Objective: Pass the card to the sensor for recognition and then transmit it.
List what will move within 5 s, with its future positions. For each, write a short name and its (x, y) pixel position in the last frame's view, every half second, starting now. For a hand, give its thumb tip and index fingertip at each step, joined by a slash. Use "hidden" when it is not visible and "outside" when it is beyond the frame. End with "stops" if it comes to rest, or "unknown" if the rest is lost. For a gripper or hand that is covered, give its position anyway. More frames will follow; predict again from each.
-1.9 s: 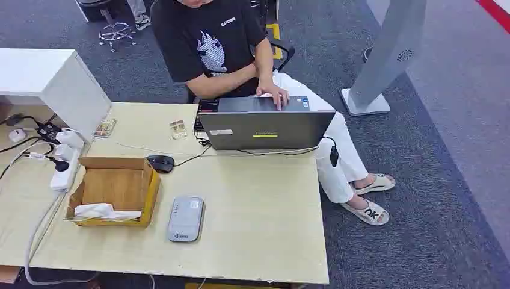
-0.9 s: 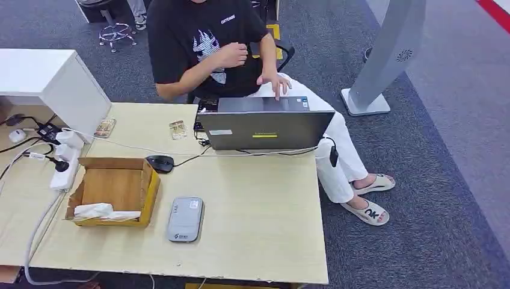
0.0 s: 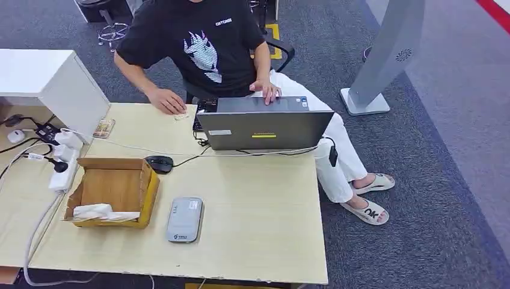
gold patterned card: (180, 111) (134, 129) (88, 147) (64, 164) (75, 177) (86, 191) (92, 196) (116, 200) (134, 200) (143, 199) (161, 197)
grey robot hand: outside outside outside (68, 234)/(13, 253) (75, 220)/(44, 227) (82, 206)/(75, 201) (84, 204)/(79, 196) (108, 206)/(104, 196) (127, 206)/(120, 196) (137, 203)/(130, 193) (154, 201)/(149, 189)
human hand on the left: (185, 107)/(184, 113) (139, 120)/(136, 123) (93, 133)/(88, 134) (71, 147)/(65, 146) (86, 162)/(80, 160) (101, 176)/(95, 174) (222, 80)/(232, 73) (269, 91)/(276, 97) (271, 93)/(279, 101) (268, 92)/(274, 101) (266, 90)/(272, 97)
human hand on the right: (251, 89)/(267, 103) (271, 91)/(283, 102) (291, 94)/(299, 101) (303, 96)/(309, 100) (303, 96)/(309, 100) (303, 97)/(308, 101) (301, 97)/(308, 101) (293, 97)/(301, 101) stops

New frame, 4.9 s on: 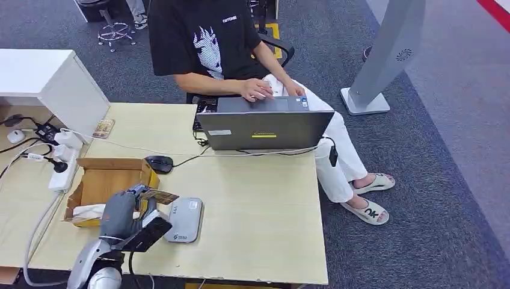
gold patterned card: (159, 196) (171, 201) (173, 215) (170, 212) (166, 209) (160, 203) (112, 164) (115, 132) (163, 119) stops
grey robot hand: (151, 200)/(147, 188) (163, 205)/(159, 193) (165, 219)/(160, 205) (162, 215)/(157, 202) (159, 212)/(154, 198) (153, 205)/(149, 192) (106, 169)/(102, 157) (83, 154)/(69, 128) (91, 169)/(58, 120) (104, 188)/(68, 138) (114, 210)/(83, 158)
human hand on the left: (266, 89)/(272, 97) (266, 91)/(273, 100) (267, 91)/(274, 101) (261, 89)/(269, 94) (255, 88)/(263, 88) (199, 91)/(202, 98) (132, 118)/(130, 127) (120, 128)/(116, 136) (198, 105)/(199, 111) (266, 95)/(271, 105) (269, 96)/(274, 105)
human hand on the right: (292, 97)/(300, 101) (292, 97)/(300, 101) (292, 97)/(300, 101) (293, 97)/(301, 101) (294, 97)/(302, 101) (294, 97)/(302, 101) (296, 97)/(304, 100) (288, 88)/(294, 92) (279, 82)/(284, 86) (290, 92)/(297, 94) (290, 92)/(297, 95)

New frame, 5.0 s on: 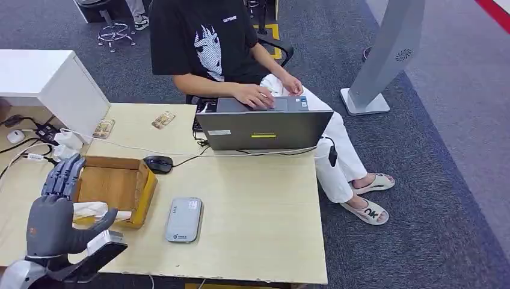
grey robot hand: (114, 210)/(83, 158) (109, 251)/(87, 196) (103, 257)/(83, 201) (97, 262)/(80, 206) (93, 266)/(77, 209) (85, 266)/(68, 208) (73, 264)/(52, 214) (71, 260)/(50, 215) (78, 256)/(59, 209) (87, 252)/(72, 203) (94, 247)/(82, 198)
human hand on the left: (269, 96)/(274, 105) (269, 95)/(276, 104) (269, 96)/(274, 105) (269, 96)/(273, 106) (269, 96)/(272, 107) (268, 96)/(273, 106) (267, 96)/(271, 105) (265, 94)/(270, 103) (256, 91)/(263, 94) (194, 114)/(194, 114) (120, 155)/(103, 160)

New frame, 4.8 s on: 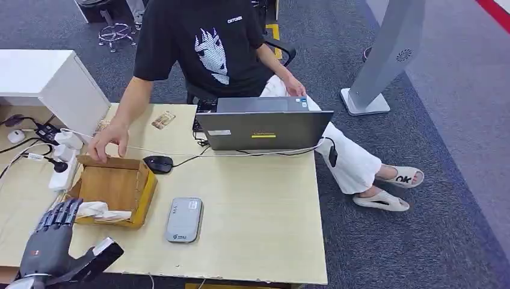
gold patterned card: (112, 220) (108, 223) (104, 226) (105, 227) (115, 223) (124, 221) (130, 236) (132, 256) (132, 256) hidden (118, 194)
yellow cardboard box with tissue: (110, 192) (106, 195) (103, 198) (101, 200) (104, 200) (106, 198) (109, 191) (112, 181) (112, 173) stops
black computer mouse: (159, 164) (158, 164) (157, 164) (156, 164) (156, 164) (156, 164) (157, 163) (159, 159) (159, 152) stops
grey robot hand: (94, 248)/(81, 200) (95, 244)/(82, 196) (96, 240)/(83, 193) (99, 234)/(90, 196) (107, 228)/(107, 209) (112, 223)/(118, 217) (114, 217)/(120, 212) (116, 208)/(121, 202) (118, 202)/(124, 196) (131, 216)/(106, 168) (131, 220)/(104, 172)
human hand on the left: (121, 155)/(104, 160) (118, 155)/(101, 158) (114, 154)/(98, 156) (113, 156)/(96, 157) (115, 160)/(95, 163) (115, 161)/(96, 165) (113, 154)/(101, 158) (108, 171)/(96, 176) (94, 229)/(81, 239) (76, 254)/(61, 259) (119, 191)/(118, 198)
human hand on the right: (294, 96)/(302, 99) (295, 95)/(303, 97) (296, 94)/(304, 96) (296, 93)/(305, 95) (296, 93)/(305, 95) (296, 94)/(305, 96) (296, 94)/(305, 97) (305, 93)/(313, 97) (327, 91)/(331, 97) (320, 73)/(326, 77) (337, 86)/(343, 90)

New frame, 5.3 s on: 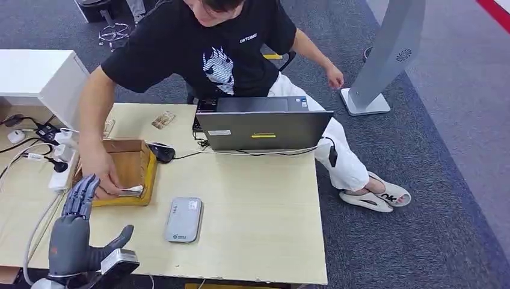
gold patterned card: (126, 192) (125, 196) (125, 196) (120, 201) (116, 204) (113, 207) (109, 209) (108, 210) (104, 206) (97, 200) hidden
yellow cardboard box with tissue: (112, 173) (112, 173) (112, 173) (111, 177) (109, 180) (108, 184) (107, 188) stops
grey robot hand: (130, 227)/(97, 179) (121, 230)/(84, 183) (109, 228)/(73, 181) (102, 224)/(71, 177) (97, 221)/(74, 178) (97, 217)/(84, 188) (97, 214)/(94, 198) (97, 212)/(101, 203) (95, 207)/(98, 199) (68, 194)/(72, 186) (24, 183)/(28, 172)
human hand on the left: (121, 188)/(120, 194) (116, 192)/(115, 200) (148, 187)/(132, 188) (144, 161)/(126, 165) (141, 147)/(122, 153) (139, 151)/(120, 155) (138, 154)/(118, 157) (137, 157)/(117, 159) (138, 156)/(117, 158) (112, 145)/(98, 150) (44, 145)/(44, 162)
human hand on the right: (331, 85)/(336, 89) (324, 81)/(329, 85) (325, 84)/(330, 89) (322, 74)/(327, 80) (317, 67)/(322, 73) (310, 66)/(316, 71) (304, 64)/(309, 69) (299, 63)/(304, 68) stops

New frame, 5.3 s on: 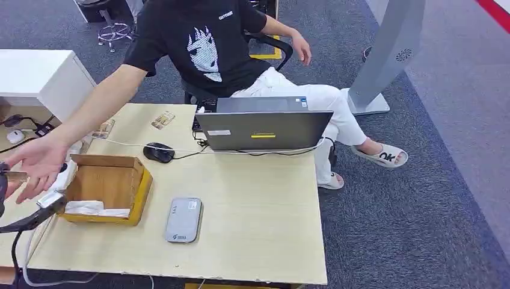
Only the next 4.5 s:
gold patterned card: (11, 176) (6, 166) (20, 154) (34, 142) (61, 126) (118, 110) (110, 118) (131, 110) (142, 114) (137, 129)
grey robot hand: (2, 180)/(6, 167) (0, 177)/(0, 156) (18, 176)/(11, 145) (36, 176)/(22, 135) (52, 175)/(32, 127) (59, 176)/(39, 127) (66, 190)/(30, 144) (49, 226)/(9, 193) outside outside
human hand on the left: (5, 164)/(5, 196) (2, 162)/(0, 176) (15, 150)/(13, 164) (29, 137)/(26, 153) (56, 122)/(54, 137) (123, 105)/(121, 113) (116, 109)/(111, 116) (128, 102)/(126, 109) (133, 110)/(131, 116) (129, 124)/(122, 130)
human hand on the right: (301, 59)/(307, 65) (303, 56)/(308, 63) (301, 56)/(307, 62) (300, 56)/(306, 62) (298, 57)/(304, 62) (296, 60)/(301, 66) (296, 62)/(302, 69) (296, 66)/(302, 74) (291, 67)/(296, 72) (285, 64)/(290, 67)

